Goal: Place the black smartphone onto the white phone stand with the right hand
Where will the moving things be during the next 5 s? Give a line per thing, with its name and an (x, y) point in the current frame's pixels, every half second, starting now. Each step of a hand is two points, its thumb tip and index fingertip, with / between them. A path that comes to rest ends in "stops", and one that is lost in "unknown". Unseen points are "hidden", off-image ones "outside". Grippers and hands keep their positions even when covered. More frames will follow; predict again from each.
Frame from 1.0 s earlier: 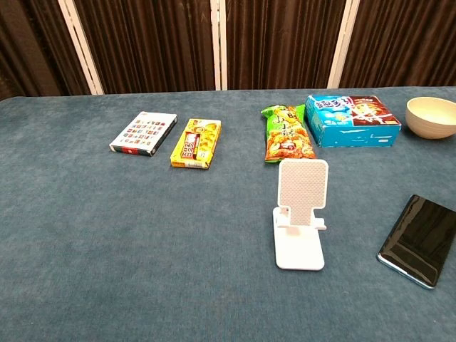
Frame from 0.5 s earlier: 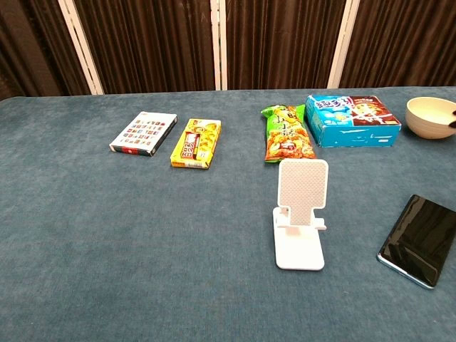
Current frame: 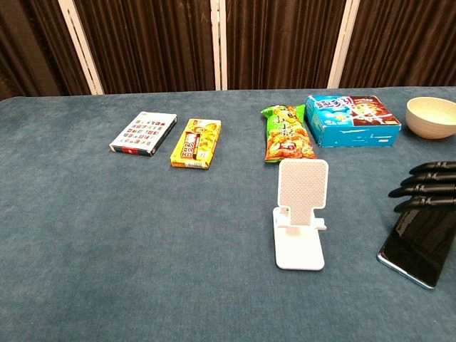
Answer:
black smartphone: (421, 239) (421, 239) (421, 239) (424, 241) (434, 219) (433, 168) (383, 139) (329, 136) (305, 147) (301, 155) (297, 161)
right robot hand: (455, 187)/(409, 172) (444, 191)/(387, 179) (437, 197)/(378, 188) (449, 205)/(396, 197) (455, 184)/(413, 175) (455, 132)/(418, 120) (395, 109)/(353, 100) (326, 115)/(281, 114) (302, 123)/(256, 133) (297, 132)/(251, 142) (292, 138)/(247, 148)

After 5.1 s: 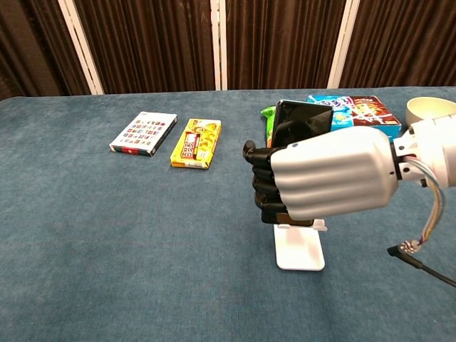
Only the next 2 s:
black smartphone: (296, 162) (302, 165) (308, 166) (294, 166) (300, 168)
right robot hand: (291, 140)/(246, 150) (297, 142)/(250, 151) (303, 144)/(250, 152) (299, 147)/(245, 152) (306, 137)/(252, 132)

